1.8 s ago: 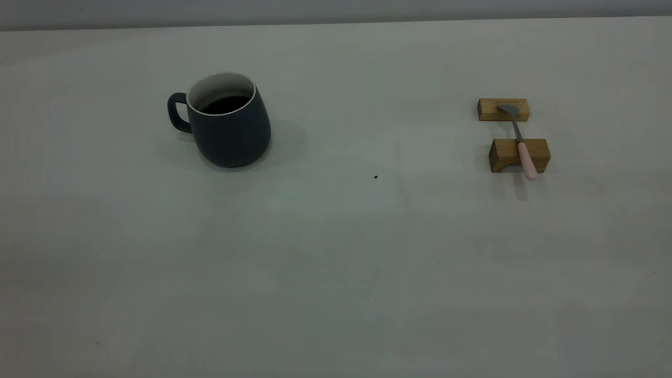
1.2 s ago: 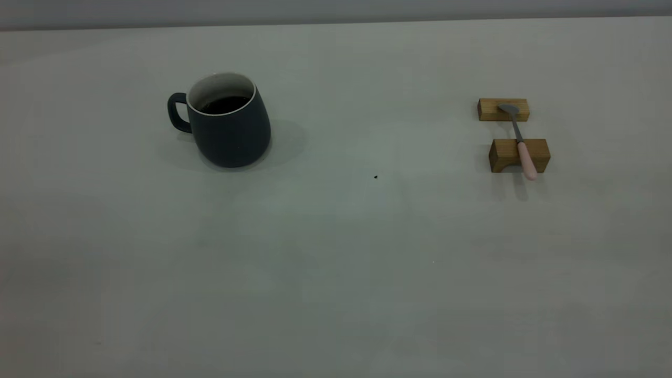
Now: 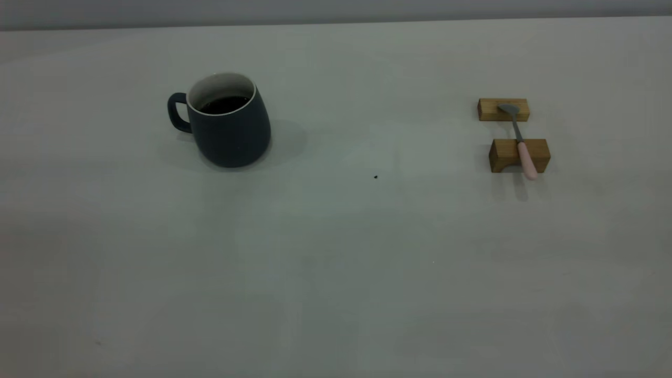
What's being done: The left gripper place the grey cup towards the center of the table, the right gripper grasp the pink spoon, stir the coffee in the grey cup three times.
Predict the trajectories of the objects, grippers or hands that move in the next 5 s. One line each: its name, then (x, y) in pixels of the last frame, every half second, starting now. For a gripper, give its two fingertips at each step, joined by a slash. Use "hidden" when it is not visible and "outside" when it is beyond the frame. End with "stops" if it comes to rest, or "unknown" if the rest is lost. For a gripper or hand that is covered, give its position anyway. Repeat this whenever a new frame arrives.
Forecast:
dark grey cup of coffee: (225, 120) (225, 120) (225, 120) (225, 120) (225, 120) (273, 126) (328, 125) (337, 125) stops
robot's left gripper: outside outside (23, 19)/(57, 45) (158, 70)/(153, 104) (181, 102)/(172, 135) (241, 108)/(236, 142) (304, 109)/(303, 145) (295, 4)/(304, 41) outside outside outside

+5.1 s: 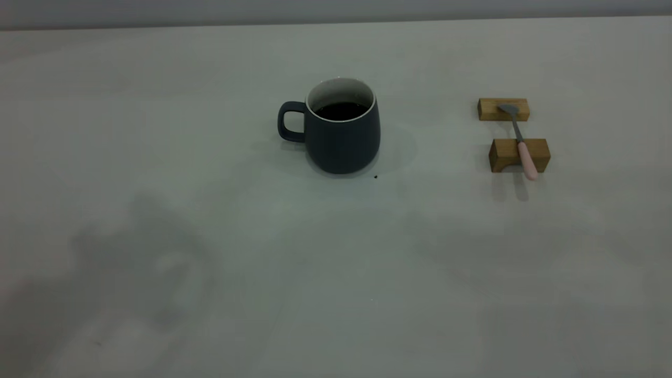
robot's right gripper: outside outside outside outside outside outside (645, 105)/outside (527, 128)/(561, 130) (523, 132)/(561, 129) (515, 168)/(559, 166) (506, 179)/(547, 179)

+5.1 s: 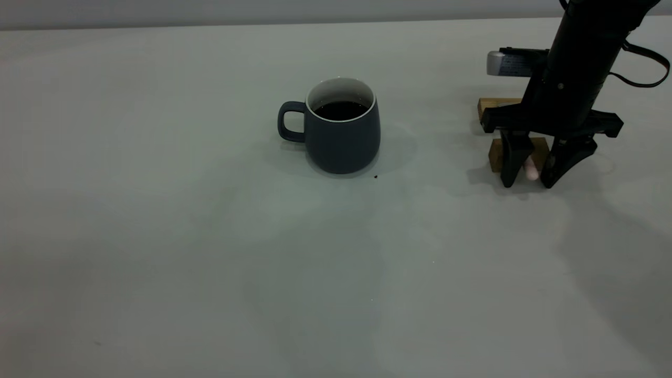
pink-handled spoon: (521, 142) (477, 96) (433, 49) (403, 4) (384, 17) (349, 30) (346, 67) (330, 78) (337, 76) (337, 79) (316, 82)
robot's right gripper: (507, 180)/(545, 180) (537, 180)/(545, 180) (450, 80)/(457, 84) outside outside outside (312, 52)/(311, 57) (287, 58)/(286, 64) (311, 46)/(311, 52) (320, 64)/(320, 70) (280, 55)/(279, 61)

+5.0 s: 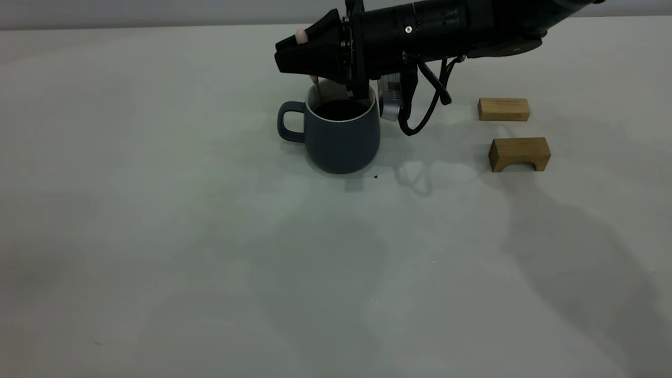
pink-handled spoon: (316, 82) (319, 81) (322, 81) (321, 68) (344, 87) (341, 99) (323, 105) stops
robot's right gripper: (280, 55)/(279, 61) (319, 60)/(319, 66) (316, 71)/(317, 77) (291, 31)/(291, 38) (327, 73)/(328, 81) (333, 82)/(336, 91) (391, 81)/(435, 102) outside outside outside outside

